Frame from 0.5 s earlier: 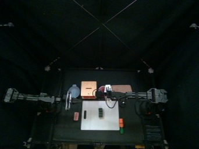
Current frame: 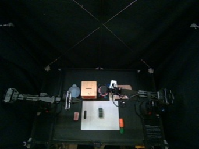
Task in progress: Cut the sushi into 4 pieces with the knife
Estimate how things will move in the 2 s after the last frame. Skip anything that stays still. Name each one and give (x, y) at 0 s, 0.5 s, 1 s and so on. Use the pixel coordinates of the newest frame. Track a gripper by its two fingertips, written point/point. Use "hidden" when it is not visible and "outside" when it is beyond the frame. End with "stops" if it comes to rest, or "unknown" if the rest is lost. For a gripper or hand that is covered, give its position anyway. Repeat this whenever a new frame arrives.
red knife: (103, 94) (102, 98) (99, 102) stops
left gripper: (82, 101)/(82, 102) (81, 96)/(81, 105) (86, 97)/(87, 105) (90, 97)/(90, 103) (92, 99)/(92, 102)
right gripper: (104, 94)/(104, 93) (104, 99)/(104, 98) (104, 102)/(104, 101) stops

